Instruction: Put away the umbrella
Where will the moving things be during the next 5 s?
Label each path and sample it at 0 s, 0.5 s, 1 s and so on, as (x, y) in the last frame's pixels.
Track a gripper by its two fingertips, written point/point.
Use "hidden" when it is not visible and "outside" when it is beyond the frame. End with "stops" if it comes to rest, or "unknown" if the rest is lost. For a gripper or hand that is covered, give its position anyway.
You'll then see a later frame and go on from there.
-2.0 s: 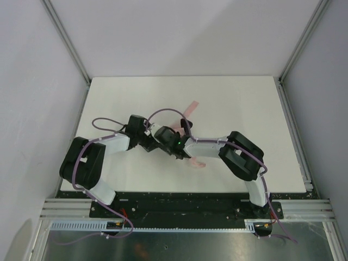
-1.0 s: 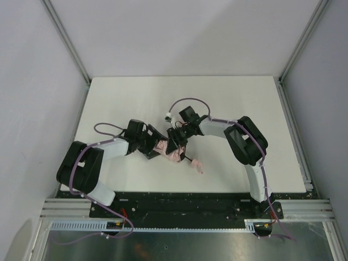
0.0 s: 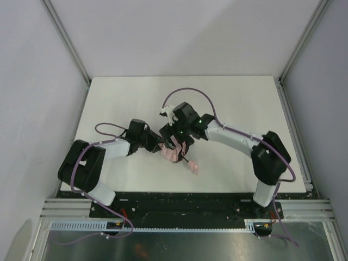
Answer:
robot's left gripper: (164, 146)/(167, 142) (164, 147)/(166, 143) (162, 145)/(165, 141) (155, 151)/(164, 137) (161, 149)/(168, 140) (167, 144)/(167, 143) (168, 144)/(168, 143) (168, 143)/(168, 142) (158, 146)/(168, 134) (161, 148)/(172, 137) (168, 143)/(170, 141)
robot's right gripper: (166, 146)/(178, 135) (165, 154)/(173, 140) (168, 146)/(170, 143) (167, 144)/(169, 141) (168, 146)/(170, 145) (168, 147)/(174, 145) (163, 154)/(173, 144) (173, 147)/(175, 145) (170, 146)/(173, 143) (169, 148)/(171, 146) (171, 149)/(173, 148)

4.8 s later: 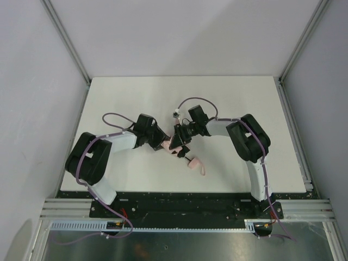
robot's right gripper: (171, 149)/(173, 148) (168, 148)/(179, 143) (167, 154)/(178, 142) (173, 147)/(176, 143) (171, 147)/(174, 143) (174, 147)/(177, 145) (173, 148)/(183, 140) (173, 150)/(182, 140) (174, 146)/(178, 142) (170, 147)/(173, 143) (173, 148)/(175, 146)

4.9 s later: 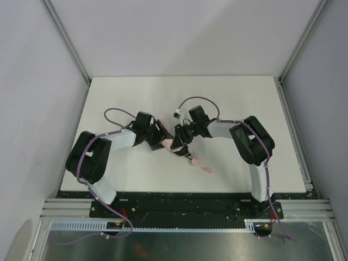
pink folding umbrella: (180, 148) (180, 149) (179, 150) (178, 150) (177, 149) (182, 147) (193, 143) (200, 132) (208, 125) (210, 122) (192, 143)
robot's left gripper: (164, 146)/(173, 139) (170, 142)/(171, 141) (171, 142)/(172, 141) (169, 142)/(171, 140) (159, 146)/(168, 137) (145, 148)/(157, 136) (149, 128)/(159, 124) (167, 133)/(174, 136) (171, 135)/(178, 140) (159, 146)/(168, 146) (150, 164)/(158, 155)
robot's right gripper: (172, 148)/(175, 146) (174, 147)/(177, 146) (170, 151)/(181, 143) (171, 147)/(181, 142) (171, 148)/(178, 143) (173, 146)/(178, 143) (187, 142)/(191, 142) (195, 133)/(196, 132) (210, 112)/(216, 111) (205, 126)/(210, 121) (185, 159)/(188, 153)

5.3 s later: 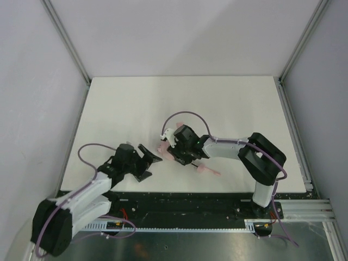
robot's left gripper: (152, 173)/(161, 159) (158, 163)/(166, 147) (162, 155)/(170, 140) (166, 152)/(170, 145) (171, 149)/(174, 144) (171, 149)/(174, 144) (171, 150)/(174, 145) (165, 148)/(173, 138) (154, 142)/(164, 129) (160, 149)/(169, 137) (167, 144)/(168, 143)
robot's right gripper: (176, 159)/(179, 154) (173, 158)/(176, 154) (173, 158)/(176, 154) (173, 157)/(176, 154) (177, 155)/(183, 150) (168, 155)/(178, 142) (175, 152)/(180, 146) (176, 145)/(176, 144) (171, 142)/(172, 141) (167, 145)/(167, 145) (164, 151)/(170, 144)

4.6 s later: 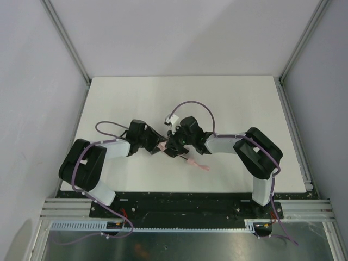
pink folding umbrella: (177, 151) (179, 152) (179, 149) (179, 145) (179, 141) (179, 141) (178, 145) (180, 147) (180, 148) (181, 150) (182, 153)
robot's left gripper: (163, 148)/(168, 141) (168, 145)/(169, 143) (168, 143)/(169, 142) (160, 146)/(169, 135) (157, 141)/(167, 129) (165, 137)/(170, 132) (170, 137)/(172, 134) (169, 140)/(172, 137) (164, 143)/(174, 134) (163, 145)/(176, 136) (172, 142)/(175, 139)
robot's right gripper: (167, 146)/(167, 145) (163, 154)/(171, 144) (167, 148)/(173, 142) (171, 143)/(173, 140) (170, 138)/(173, 136) (172, 138)/(174, 137) (171, 144)/(180, 138) (174, 144)/(180, 139) (175, 144)/(180, 141) (174, 149)/(177, 148) (176, 151)/(179, 151)

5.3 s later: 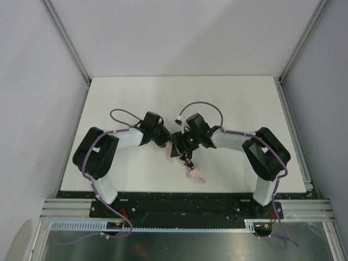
pink folding umbrella: (182, 154) (182, 156) (182, 156) (183, 155) (185, 155) (186, 156) (186, 158) (184, 161) (181, 155) (173, 134) (167, 123)
robot's left gripper: (172, 144)/(176, 140) (173, 147)/(177, 143) (172, 147)/(177, 142) (165, 148)/(178, 136) (174, 149)/(183, 139) (177, 148)/(186, 138) (179, 147)/(188, 138) (182, 148)/(187, 144) (180, 140)/(184, 136) (164, 109)/(167, 105) (157, 100)/(159, 95)
robot's right gripper: (171, 155)/(183, 150) (174, 151)/(186, 143) (176, 151)/(181, 147) (172, 152)/(176, 149) (174, 149)/(178, 149) (176, 148)/(180, 148) (177, 148)/(182, 147) (174, 153)/(179, 151) (173, 148)/(186, 144) (198, 116)/(209, 120) (187, 116)/(196, 119)

